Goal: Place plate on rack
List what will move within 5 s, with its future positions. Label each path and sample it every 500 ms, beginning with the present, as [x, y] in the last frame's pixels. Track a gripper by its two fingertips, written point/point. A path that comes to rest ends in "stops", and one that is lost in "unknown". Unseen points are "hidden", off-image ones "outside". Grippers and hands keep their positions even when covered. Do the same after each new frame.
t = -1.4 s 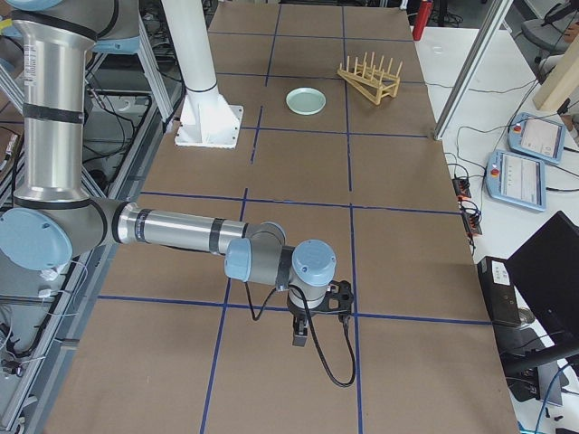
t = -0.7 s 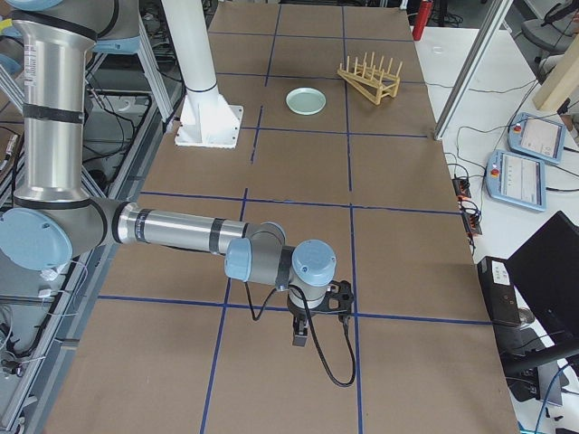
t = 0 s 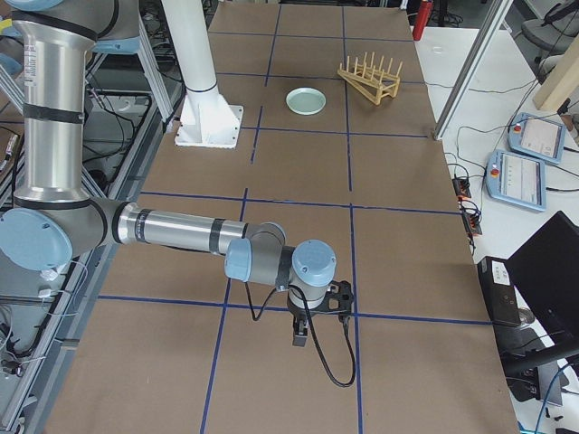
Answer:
robot's left gripper: outside [343, 1]/[341, 7] [336, 33]/[336, 40] [320, 73]/[321, 83] [307, 100]/[308, 112] [303, 107]/[304, 119] [304, 109]/[305, 120] [304, 111]/[305, 120] [304, 113]/[305, 119] [304, 116]/[305, 117] [305, 110]/[305, 111]

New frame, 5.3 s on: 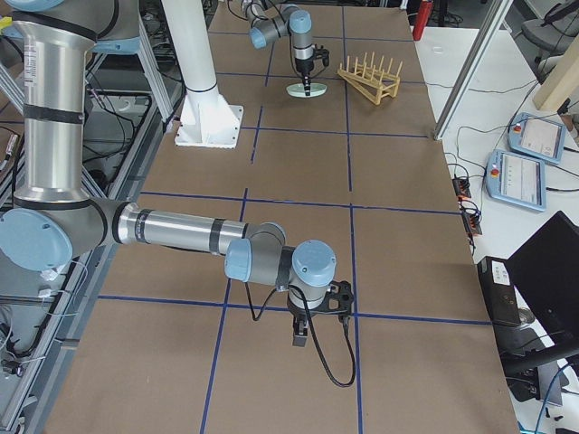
pale green plate: [307, 89] [328, 58] [349, 30] [361, 20] [369, 24] [378, 27] [388, 29] [391, 34] [392, 41] [392, 47] [390, 52]
robot's left gripper: [308, 99]/[308, 99] [334, 62]/[334, 62] [351, 31]/[351, 32] [364, 11]/[364, 11] [374, 14]/[374, 13] [382, 13]/[382, 13] [391, 14]/[392, 13] [399, 20]/[399, 20] [399, 29]/[399, 29] [397, 34]/[397, 34] [395, 40]/[396, 40]

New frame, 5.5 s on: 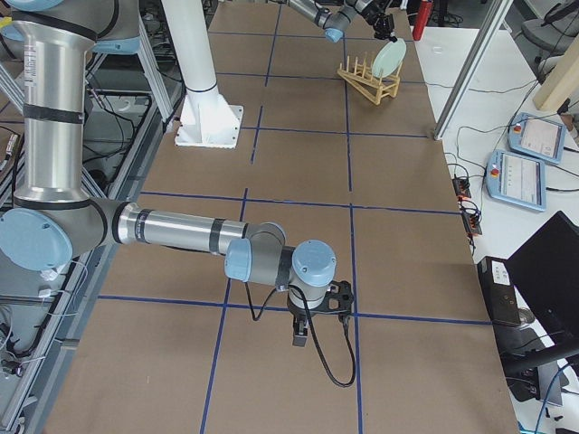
robot's left gripper: [395, 47]/[395, 46] [393, 50]/[394, 50] [390, 53]/[396, 46] [387, 52]/[395, 41] [377, 42]/[381, 34] [367, 25]/[368, 24] [361, 13]/[358, 20] [356, 3]/[351, 14] [346, 3]/[343, 13] [335, 1]/[333, 9] outside/[328, 2]

